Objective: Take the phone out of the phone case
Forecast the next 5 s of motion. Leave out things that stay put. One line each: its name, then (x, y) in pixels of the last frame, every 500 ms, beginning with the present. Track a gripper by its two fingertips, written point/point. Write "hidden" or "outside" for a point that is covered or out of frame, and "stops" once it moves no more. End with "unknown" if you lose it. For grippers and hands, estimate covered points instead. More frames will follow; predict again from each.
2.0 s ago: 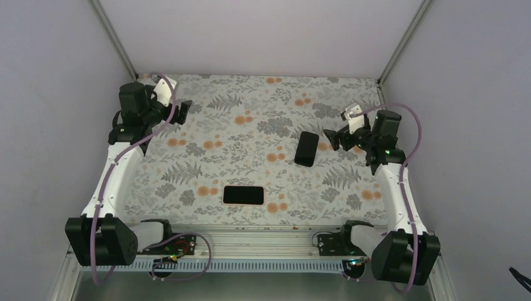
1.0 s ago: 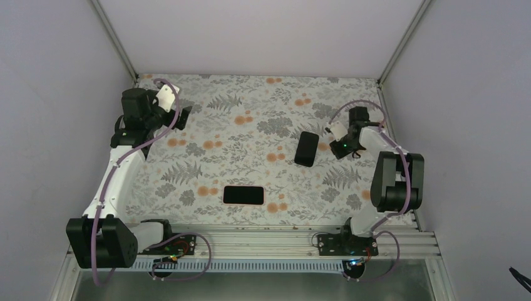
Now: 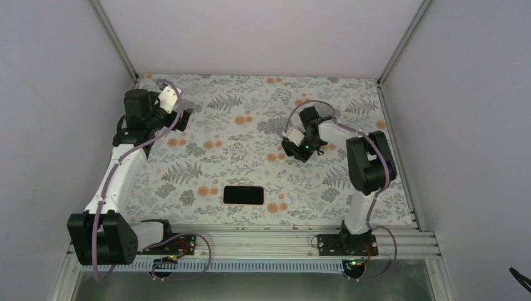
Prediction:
black phone in dark case: (299, 147) (299, 140) (300, 138) (300, 138) (300, 138) (298, 139) (297, 138) (296, 138) (289, 134) (279, 125) (269, 129)
robot's left gripper: (166, 96)/(191, 110) (165, 98)/(190, 112) (168, 99)/(192, 114) (168, 99)/(192, 114) (169, 101)/(193, 116) (169, 101)/(193, 116) (173, 103)/(195, 118) (215, 98)/(229, 116) (245, 113)/(250, 121) (255, 119)/(261, 123) (258, 118)/(261, 121)
robot's right gripper: (297, 158)/(297, 157) (287, 152)/(292, 144) (309, 143)/(314, 128) (306, 138)/(310, 122) (305, 147)/(309, 131) (303, 154)/(309, 137) (301, 150)/(309, 133) (301, 149)/(308, 134) (297, 149)/(304, 133) (281, 136)/(288, 119) (272, 138)/(278, 121)

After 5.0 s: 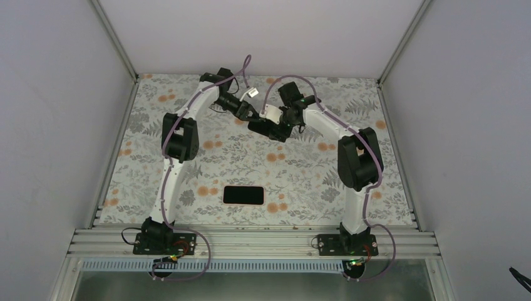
robot's left gripper: (258, 119)/(261, 121) (258, 122)/(259, 123) (260, 124)/(260, 125) (254, 123)/(255, 126) (257, 130)/(257, 133) (260, 130)/(261, 133) (261, 129)/(261, 132) (264, 134)/(264, 137) stops
robot's right gripper: (272, 137)/(278, 121) (271, 133)/(278, 117) (271, 134)/(281, 113) (300, 141)/(308, 123) (298, 136)/(305, 118) (294, 136)/(301, 120) (294, 134)/(302, 119) (294, 125)/(303, 109) (299, 139)/(306, 121) stops

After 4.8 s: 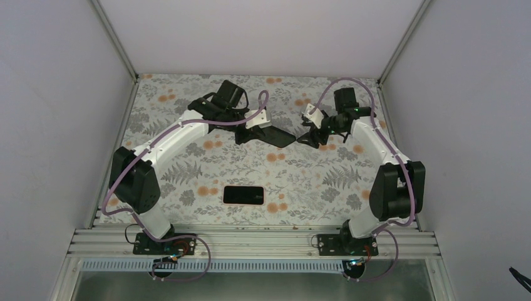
black phone in dark case: (275, 136) (275, 136) (275, 136) (275, 137) (275, 137) (274, 137) (273, 136) (272, 135) (271, 137) (264, 144) (260, 146)
robot's left gripper: (264, 134)/(264, 137) (264, 135)/(265, 138) (264, 135)/(265, 138) (264, 135)/(265, 138) (265, 136)/(265, 139) (265, 136)/(265, 139) (264, 136)/(264, 138) (263, 135)/(263, 138) (262, 135)/(263, 138) (257, 142)/(257, 144) (255, 143)/(256, 145)
robot's right gripper: (298, 141)/(304, 124) (297, 138)/(303, 122) (297, 139)/(303, 123) (297, 141)/(303, 125) (297, 141)/(302, 126) (296, 142)/(301, 127) (295, 140)/(300, 126) (292, 136)/(297, 123) (289, 138)/(294, 124) (277, 145)/(278, 129) (273, 150)/(275, 136)

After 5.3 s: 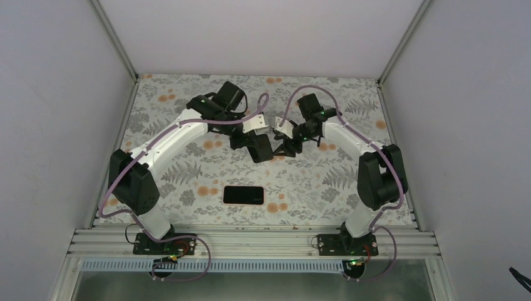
black phone in dark case: (259, 146) (268, 142) (274, 141) (276, 140) (277, 140) (277, 139) (276, 138) (274, 138) (270, 137) stops
robot's left gripper: (258, 142)/(258, 144) (264, 139)/(264, 142) (269, 136)/(269, 139) (271, 134)/(271, 137) (272, 134)/(272, 137) (272, 134)/(271, 137) (271, 133)/(271, 136) (270, 131)/(270, 134) stops
robot's right gripper: (273, 154)/(275, 139) (275, 161)/(276, 142) (300, 154)/(304, 135) (297, 148)/(300, 132) (297, 147)/(300, 131) (298, 153)/(300, 137) (296, 147)/(298, 132) (292, 143)/(296, 129) (291, 139)/(295, 124) (280, 144)/(283, 129) (276, 141)/(280, 125)

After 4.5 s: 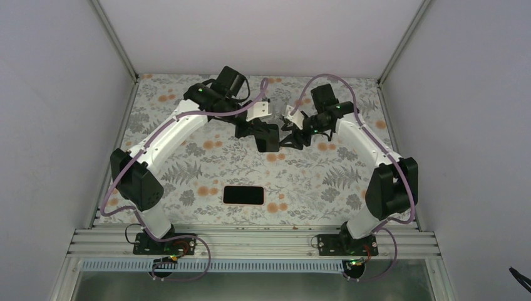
black phone in dark case: (266, 137) (267, 139) (266, 141) (261, 141) (253, 149) (254, 144) (256, 139) (268, 122) (280, 105) (284, 99) (288, 92)
robot's left gripper: (270, 132)/(270, 134) (268, 131)/(268, 133) (269, 134)/(268, 137) (264, 134)/(264, 136) (258, 140)/(258, 142) (259, 138)/(259, 141) (263, 120)/(264, 131) (258, 101)/(262, 124) (254, 97)/(261, 123) (268, 103)/(276, 126) (272, 98)/(282, 121)
robot's right gripper: (279, 144)/(282, 129) (276, 141)/(280, 125) (279, 148)/(283, 131) (271, 146)/(274, 131) (262, 156)/(260, 143) (260, 155)/(260, 153) (264, 148)/(264, 147) (271, 142)/(271, 142) (285, 120)/(285, 119) (289, 107)/(289, 107) (290, 107)/(290, 107)

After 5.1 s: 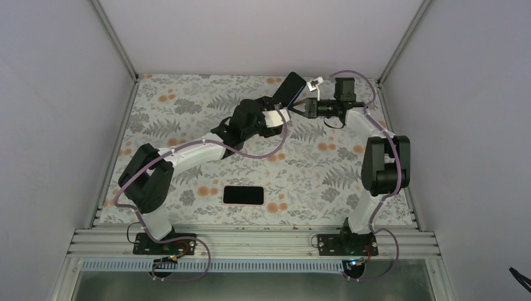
black phone in dark case: (289, 91) (287, 92) (287, 91) (288, 91) (287, 90) (289, 98) (296, 120) (299, 127) stops
robot's left gripper: (274, 99)/(283, 121) (271, 91)/(282, 112) (275, 97)/(285, 119) (271, 95)/(282, 115) (268, 94)/(280, 112) (263, 92)/(275, 106) (258, 88)/(272, 102) (252, 75)/(268, 92) (282, 83)/(283, 84) (283, 104)/(284, 106) (282, 110)/(285, 114)
robot's right gripper: (289, 107)/(290, 107) (289, 109)/(289, 109) (288, 108)/(289, 108) (289, 108)/(289, 107) (288, 106)/(288, 106) (286, 105)/(287, 105) (282, 110)/(283, 110) (295, 107)/(303, 101) (305, 148)/(306, 148) (305, 149)/(305, 149) (309, 143)/(310, 142)

